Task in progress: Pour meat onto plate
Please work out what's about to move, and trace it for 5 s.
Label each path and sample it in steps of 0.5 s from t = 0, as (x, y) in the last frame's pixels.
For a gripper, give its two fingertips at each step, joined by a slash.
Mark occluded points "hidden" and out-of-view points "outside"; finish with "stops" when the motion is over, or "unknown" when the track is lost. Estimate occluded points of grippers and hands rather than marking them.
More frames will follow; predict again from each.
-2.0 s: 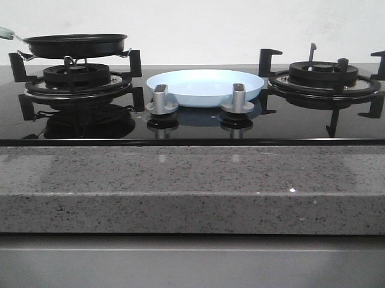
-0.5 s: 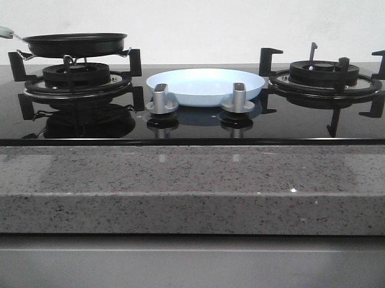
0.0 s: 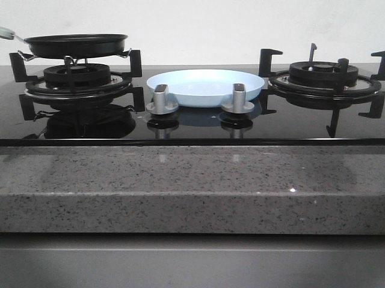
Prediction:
light blue plate: (205, 88) (205, 88) (205, 88) (205, 88) (205, 88) (205, 88) (203, 82) (201, 54) (204, 22) (200, 78) (200, 79)
robot's right gripper: outside outside outside outside (262, 30)/(284, 32) (247, 74)/(266, 76) (248, 80)/(254, 81) (247, 33)/(249, 33) (261, 5)/(262, 5) (265, 51)/(266, 51) (264, 50)/(266, 51)

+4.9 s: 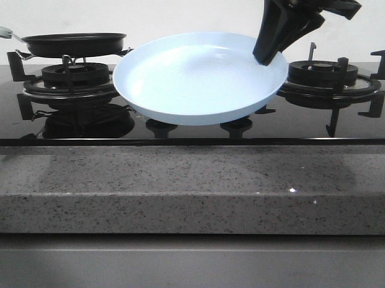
black frying pan: (75, 46) (75, 46) (75, 46) (75, 46) (75, 46) (75, 46) (74, 44) hidden (165, 1) (176, 5) (179, 5)
brown meat pieces: hidden hidden hidden hidden hidden hidden hidden hidden hidden (180, 11) (186, 46)

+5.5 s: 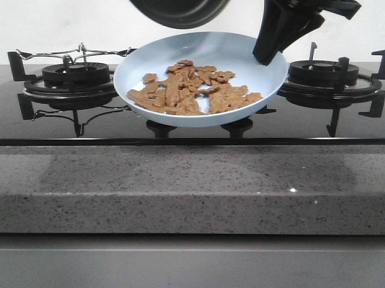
black frying pan: (179, 5) (138, 13) (97, 21) (65, 33) (68, 43) stops
robot's left gripper: outside outside outside outside outside outside/(10, 6) (11, 30)/(14, 14) (4, 2)/(4, 2) outside outside outside

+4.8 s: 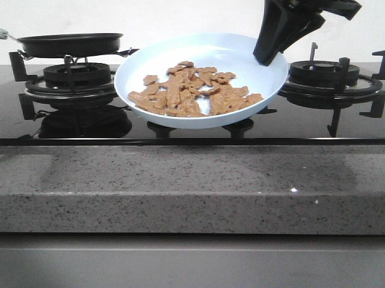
light blue plate: (201, 80) (193, 63) (195, 66) (200, 78) (200, 87) stops
brown meat pieces: (192, 91) (183, 72) (184, 73) (190, 82) (194, 88) stops
robot's right gripper: (264, 50)/(266, 51) (260, 46)/(262, 47) (256, 20)/(257, 21) (249, 69)/(251, 69) (247, 60)/(260, 64) (255, 22)/(255, 22) outside outside outside outside outside

